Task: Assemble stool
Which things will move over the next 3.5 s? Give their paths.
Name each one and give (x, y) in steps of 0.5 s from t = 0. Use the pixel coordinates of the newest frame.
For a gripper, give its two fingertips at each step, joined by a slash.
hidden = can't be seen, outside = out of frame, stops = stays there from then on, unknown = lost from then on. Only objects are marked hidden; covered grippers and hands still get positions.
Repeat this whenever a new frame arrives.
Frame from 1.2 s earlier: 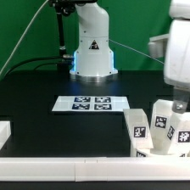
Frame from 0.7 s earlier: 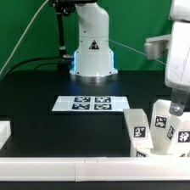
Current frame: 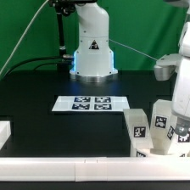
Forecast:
gripper: (183, 131)/(188, 117) (181, 129)/(188, 122) (177, 127)/(188, 124) (164, 128)/(185, 130) (156, 126)/(177, 130) (143, 125)/(160, 132) (136, 121)/(145, 128) (135, 118)/(140, 126)

